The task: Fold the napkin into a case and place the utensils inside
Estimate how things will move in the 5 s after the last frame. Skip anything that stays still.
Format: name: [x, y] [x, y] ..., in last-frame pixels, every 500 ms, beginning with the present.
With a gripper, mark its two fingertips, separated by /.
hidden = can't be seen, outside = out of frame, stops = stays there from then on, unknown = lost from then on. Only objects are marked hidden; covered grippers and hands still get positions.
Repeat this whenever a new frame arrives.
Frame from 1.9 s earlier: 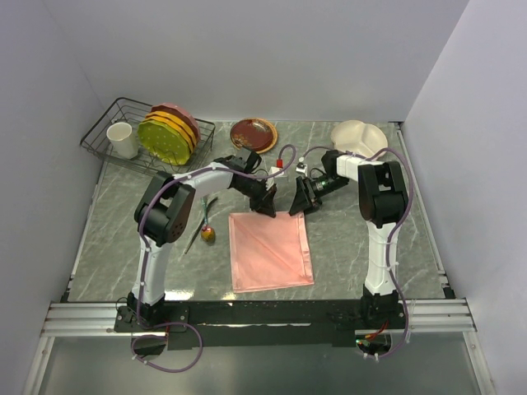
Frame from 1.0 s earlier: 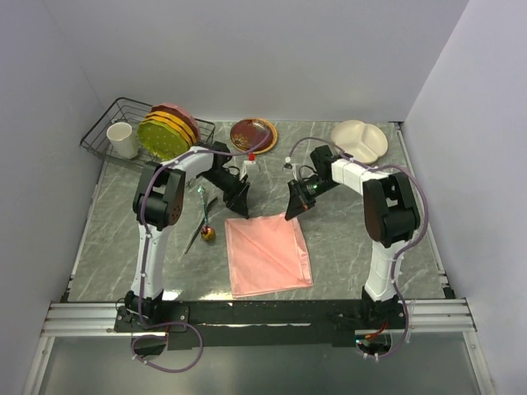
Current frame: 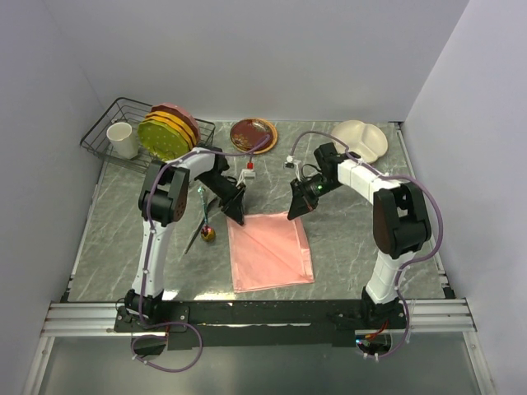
pink cloth napkin: [270, 253] [273, 240] [275, 227] [279, 183] [280, 199] [284, 177] [282, 180] [278, 194] [276, 209] [275, 221] [273, 226]
robot's left gripper: [244, 221]/[244, 224] [238, 223]/[238, 224] [241, 198]/[241, 198] [245, 140]/[245, 140] [242, 220]/[242, 220] [248, 159]/[248, 159] [248, 124]/[248, 124] [242, 160]/[242, 160] [242, 232]/[242, 232] [242, 249]/[242, 249] [241, 225]/[244, 237]
robot's right gripper: [288, 217]/[288, 217] [291, 218]/[291, 218] [300, 198]/[300, 198] [311, 146]/[311, 146] [302, 224]/[302, 224] [313, 167]/[313, 167] [311, 128]/[311, 128] [304, 167]/[304, 167] [302, 238]/[302, 238] [301, 251]/[301, 251] [307, 236]/[308, 216]

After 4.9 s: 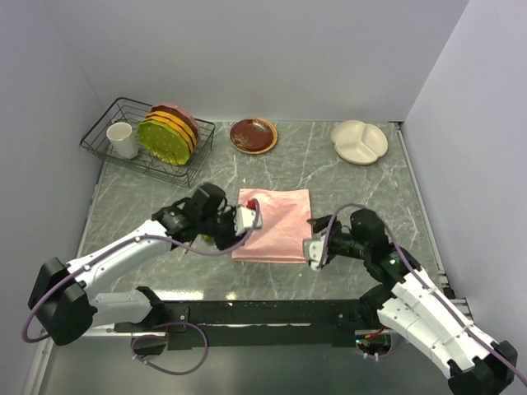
robot's left gripper: [242, 231]/[244, 244] [237, 235]/[238, 240] [236, 251]/[236, 254] [236, 218]/[239, 226] [231, 187]/[240, 193] [242, 197]/[244, 199] [262, 208]/[262, 209] [231, 180]/[240, 185] [248, 190]/[255, 193] [262, 201]/[268, 205] [262, 196]/[269, 202]
robot's right gripper: [307, 242]/[306, 222] [309, 227]/[315, 220] [299, 234]/[303, 233] [294, 224]/[301, 224] [295, 198]/[306, 199] [295, 203]/[306, 205] [293, 192]/[304, 196] [289, 200]/[299, 204] [290, 210]/[295, 212] stops

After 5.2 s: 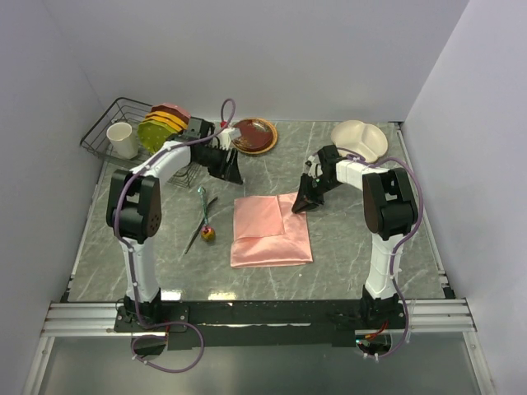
robot's left gripper: [236, 181]/[244, 183] [260, 211]/[266, 223] [277, 219]/[282, 233] [275, 220]/[278, 230] [259, 198]/[261, 202] [237, 177]/[246, 186] [246, 228]/[248, 233] [247, 220]/[251, 229] [244, 205]/[250, 214] [242, 208]/[249, 214] [226, 194]/[235, 196]
robot's right gripper: [293, 211]/[295, 212] [291, 206]/[294, 207] [293, 217]/[295, 218] [294, 218]/[295, 219] [294, 218]/[295, 219] [292, 215]/[296, 216] [300, 202]/[306, 203] [302, 189]/[314, 191] [298, 196]/[305, 199] [298, 199]/[298, 199] [293, 197]/[293, 197]

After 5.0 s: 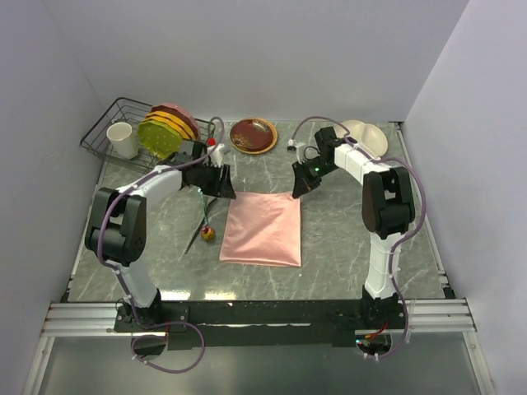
pink cloth napkin: [263, 230] [262, 230] [261, 233] [262, 236] [263, 240] [263, 244] [264, 247] [264, 249] stops
robot's left gripper: [227, 196]/[236, 197] [220, 185]/[228, 185] [214, 183]/[221, 182] [211, 182]/[218, 181] [219, 174]/[228, 179] [248, 183]/[252, 192] [250, 204]/[251, 212] [254, 208]/[256, 215] [253, 204]/[256, 211] [250, 215]/[252, 218] [247, 225]/[247, 225]
robot's right gripper: [293, 197]/[293, 197] [287, 205]/[287, 205] [280, 212]/[280, 212] [289, 230]/[289, 230] [290, 233]/[290, 233] [297, 246]/[297, 246] [298, 246]/[298, 246] [300, 248]/[300, 248] [300, 248]/[300, 248] [301, 250]/[301, 250] [303, 252]/[301, 250]

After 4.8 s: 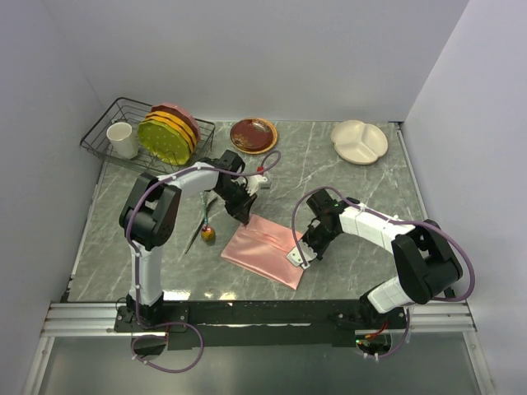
pink cloth napkin: [265, 251] [265, 251] [265, 251] [266, 252] [269, 253] [270, 254] [271, 256] [272, 257] [272, 257] [273, 248] [274, 235]
robot's left gripper: [248, 223]/[248, 223] [246, 215]/[249, 219] [260, 212]/[263, 219] [256, 228]/[258, 232] [256, 229]/[258, 232] [257, 229]/[259, 232] [258, 230]/[260, 233] [258, 231]/[260, 234] [258, 231]/[260, 234] [253, 229]/[259, 235] [248, 206]/[254, 213]
robot's right gripper: [302, 251]/[302, 250] [303, 252]/[303, 252] [303, 252]/[303, 252] [309, 253]/[298, 242] [310, 232]/[309, 222] [302, 221]/[307, 215] [290, 222]/[294, 221] [284, 229]/[288, 228] [284, 231]/[286, 231] [284, 222]/[284, 222] [276, 209]/[276, 209]

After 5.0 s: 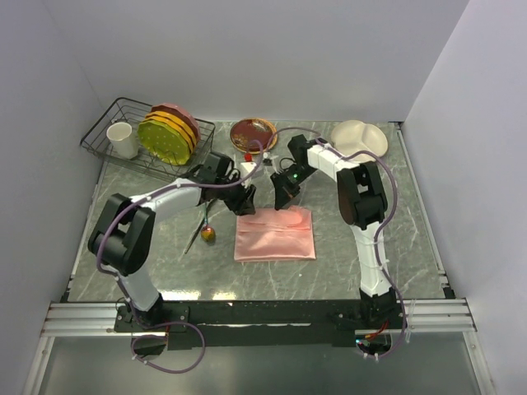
robot's left gripper: [249, 205]/[255, 212] [253, 218]/[254, 221] [252, 221]/[254, 223] [253, 221]/[254, 223] [253, 221]/[254, 223] [250, 222]/[254, 227] [260, 212]/[265, 215] [256, 217]/[262, 216] [280, 206]/[281, 206] [297, 211]/[297, 211] [302, 216]/[302, 216]
robot's right gripper: [276, 209]/[276, 209] [274, 207]/[275, 206] [289, 199]/[293, 198] [292, 205]/[299, 204] [299, 213]/[299, 213] [303, 229]/[303, 229] [304, 230]/[304, 230] [305, 229]/[305, 229] stops

